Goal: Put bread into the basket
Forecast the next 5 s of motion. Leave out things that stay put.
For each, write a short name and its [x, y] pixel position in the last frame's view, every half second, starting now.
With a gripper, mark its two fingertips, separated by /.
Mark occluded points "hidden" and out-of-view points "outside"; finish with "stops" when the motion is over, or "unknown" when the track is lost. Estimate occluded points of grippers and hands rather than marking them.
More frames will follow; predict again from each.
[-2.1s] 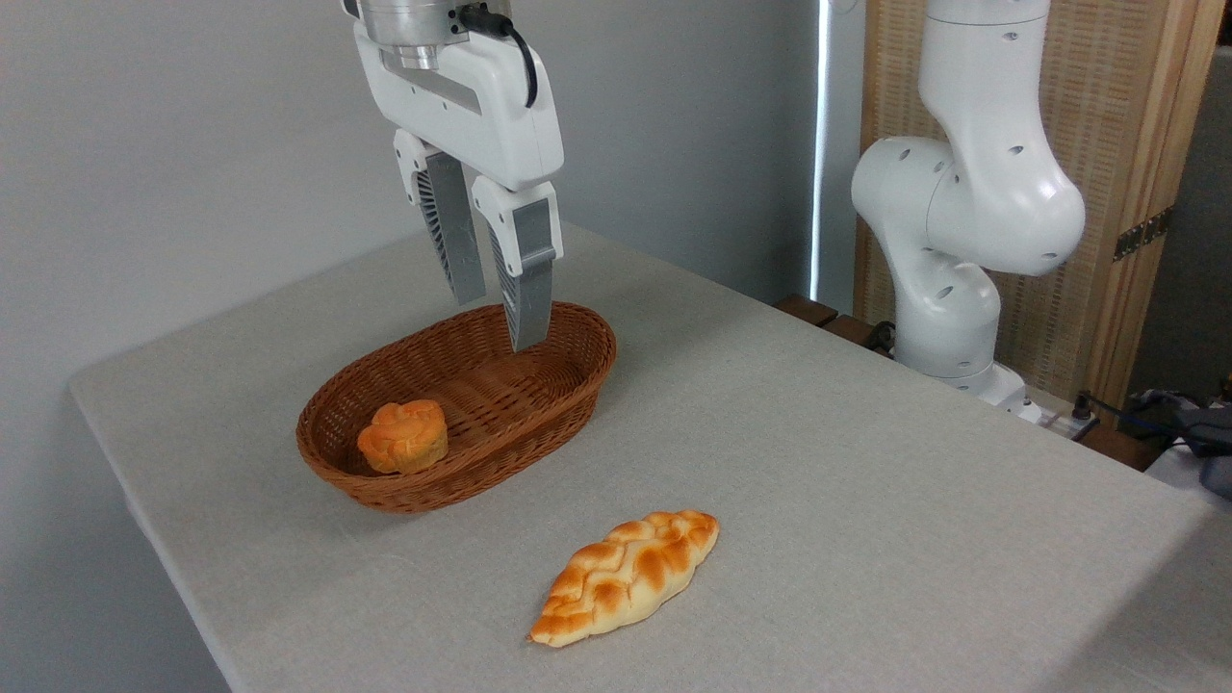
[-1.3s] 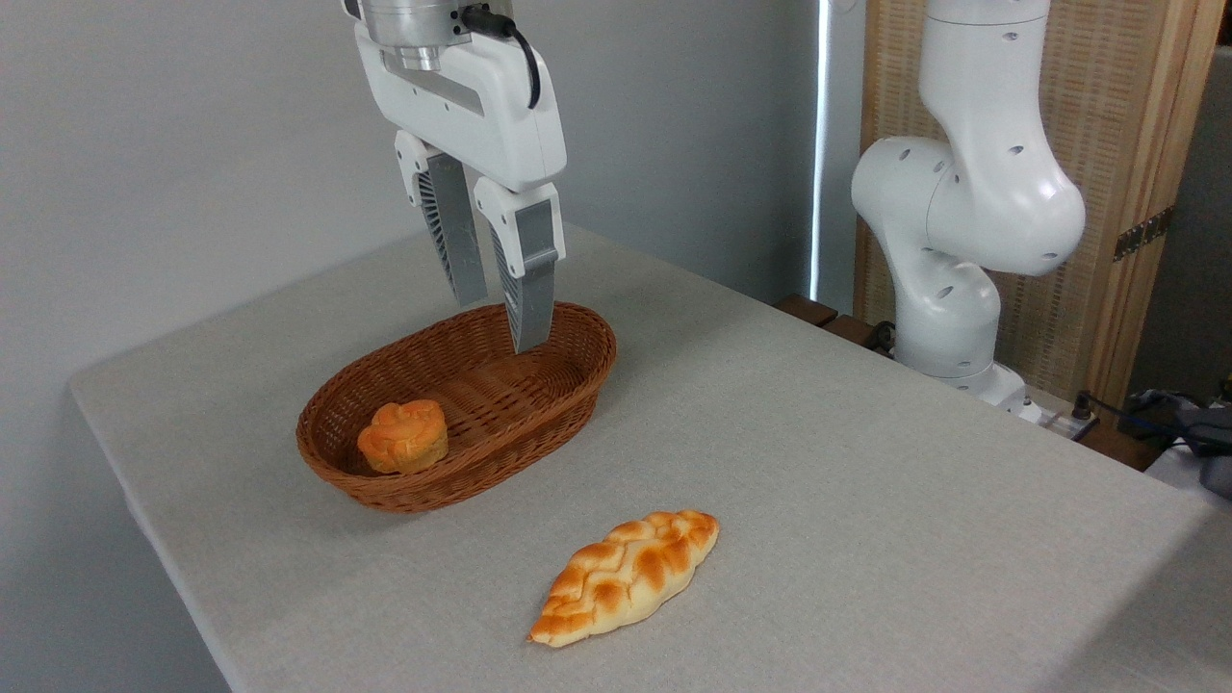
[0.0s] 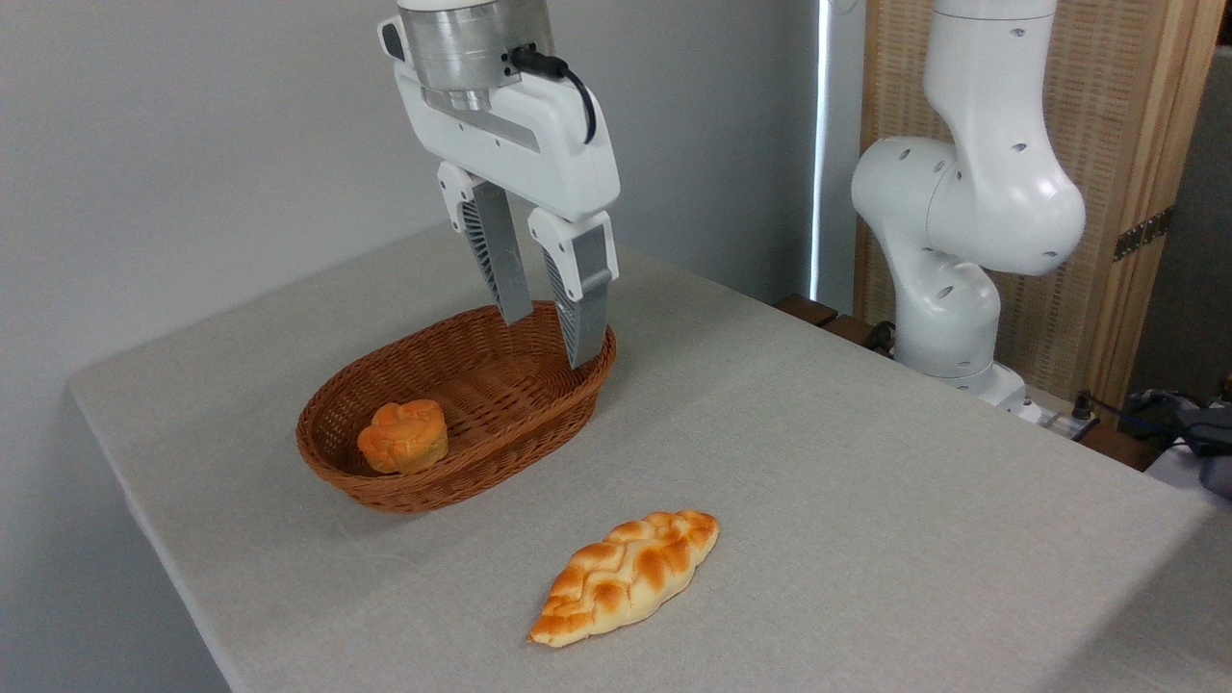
braided golden bread loaf: [626, 576] [626, 576] [626, 576] [626, 576] [626, 576] [622, 581] [612, 595] [602, 609] [598, 615] [598, 616] [585, 563]
white gripper with gray fingers: [518, 320]/[583, 364] [551, 381]/[631, 427] [586, 432]/[664, 480] [619, 472]/[690, 524] [644, 507]/[711, 560] [650, 530]/[714, 581] [629, 548]/[691, 598] [607, 565]/[668, 615] [598, 571]/[655, 621] [601, 572]/[648, 613] [590, 520]/[631, 553]

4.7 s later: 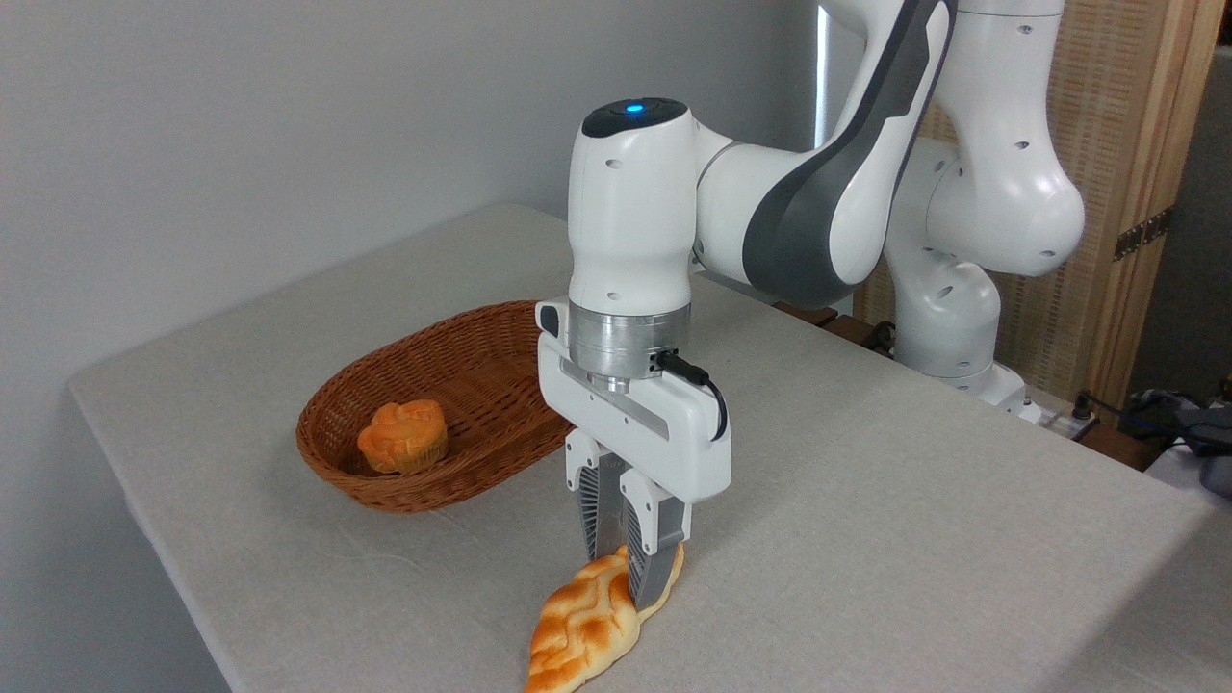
braided golden bread loaf: [599, 616] [576, 528] [544, 434] [492, 339] [508, 354] [504, 366] [498, 373] [500, 379] [520, 397] stops
white gripper with gray fingers: [604, 574]/[645, 608] [581, 485]/[621, 516] [547, 391]/[587, 419] [490, 302]/[526, 325] [502, 318]/[538, 339] [498, 330]/[536, 351] [492, 333]/[535, 357] [487, 329]/[538, 360] [479, 326]/[534, 358] [469, 321]/[537, 355] [465, 318]/[540, 355]

